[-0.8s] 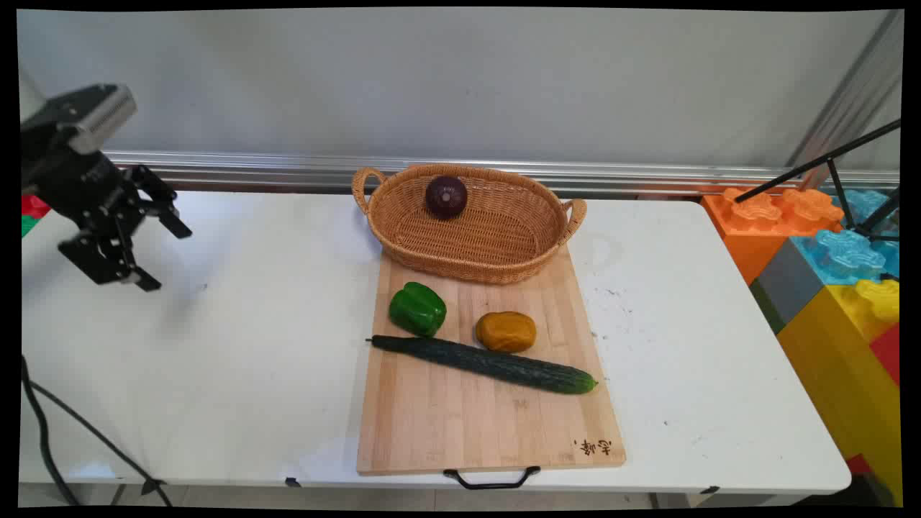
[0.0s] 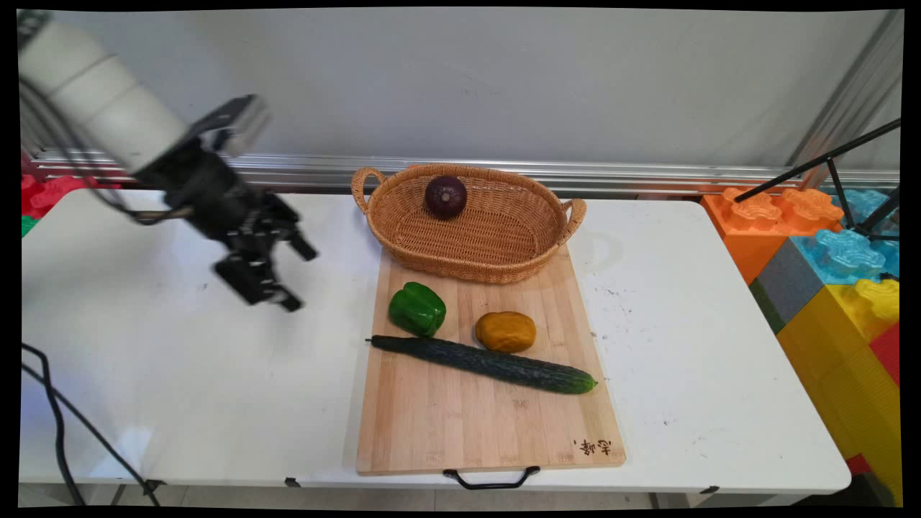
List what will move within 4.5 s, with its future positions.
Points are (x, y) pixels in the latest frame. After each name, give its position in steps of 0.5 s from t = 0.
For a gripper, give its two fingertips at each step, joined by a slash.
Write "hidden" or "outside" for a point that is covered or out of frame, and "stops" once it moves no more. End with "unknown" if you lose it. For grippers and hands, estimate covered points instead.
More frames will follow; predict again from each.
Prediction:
yellow potato: (505, 331) (505, 331) (505, 331) (505, 331) (505, 331) (506, 329) (523, 291) (524, 217) (516, 209) (507, 218)
black gripper: (295, 307)/(312, 256) (410, 306)/(414, 259) (479, 328)/(472, 282) (499, 340)/(489, 298) (515, 347)/(504, 310) (519, 344)/(509, 312) (540, 303)/(529, 275) (545, 223)/(532, 205) (537, 210)/(524, 196) (526, 216)/(514, 204)

